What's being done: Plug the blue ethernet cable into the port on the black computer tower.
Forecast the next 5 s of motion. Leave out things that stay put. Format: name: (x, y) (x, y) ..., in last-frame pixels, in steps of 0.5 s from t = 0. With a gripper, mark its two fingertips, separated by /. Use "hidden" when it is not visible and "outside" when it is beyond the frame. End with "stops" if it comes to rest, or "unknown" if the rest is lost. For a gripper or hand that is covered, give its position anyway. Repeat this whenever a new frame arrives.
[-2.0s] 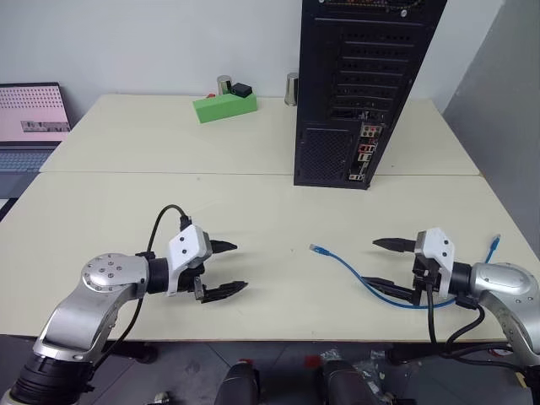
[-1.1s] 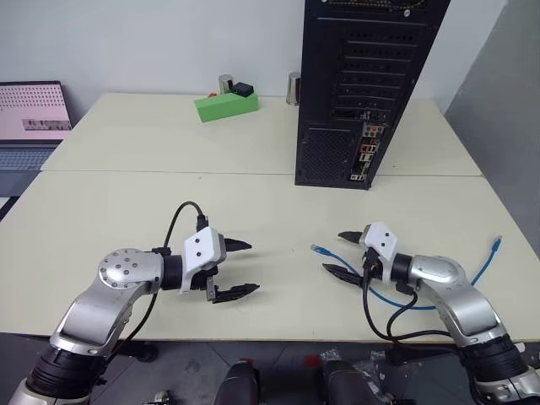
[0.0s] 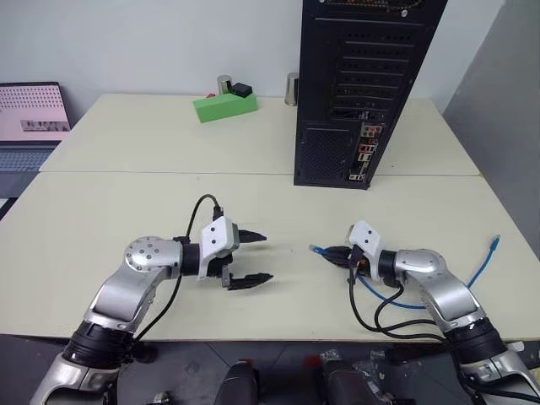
blue ethernet cable: (411, 300) (394, 300) (391, 301) (391, 300) (391, 300) (395, 301) (395, 297) (395, 295) (393, 294) (408, 280) (412, 269)
left gripper: (267, 239)/(273, 276) (286, 239)/(289, 276) (293, 251)/(293, 271) (294, 259)/(293, 266) (299, 254)/(298, 261) (307, 251)/(303, 262) (305, 243)/(302, 254) (305, 241)/(300, 252) (304, 229)/(303, 251) (269, 191)/(289, 222) (280, 177)/(304, 203)
right gripper: (324, 250)/(321, 255) (302, 255)/(300, 262) (298, 261)/(296, 268) (297, 258)/(295, 266) (321, 240)/(316, 273) (314, 240)/(304, 266) (308, 240)/(300, 257) (305, 244)/(303, 249) (306, 241)/(305, 246) (348, 202)/(345, 207) (362, 176)/(358, 178)

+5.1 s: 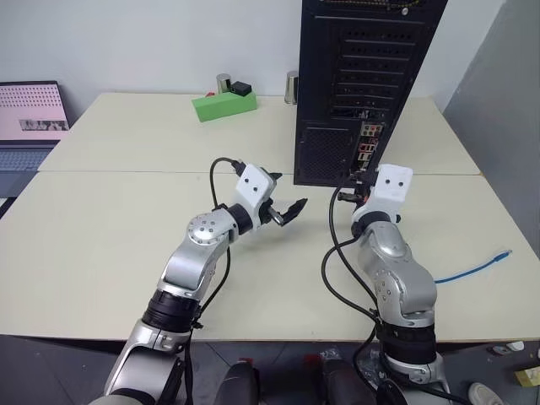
blue ethernet cable: (413, 267) (413, 261) (413, 257) (412, 255) (412, 254) (412, 254) (412, 254) (411, 254) (409, 252) (409, 251) (407, 248)
right gripper: (364, 171)/(361, 172) (366, 162)/(363, 163) (368, 155)/(364, 156) (369, 152)/(365, 153) (369, 151)/(365, 152) (369, 151)/(365, 152) (368, 150)/(364, 151) (367, 151)/(364, 152) (364, 150)/(360, 151) (363, 147)/(360, 148) (361, 142)/(357, 143)

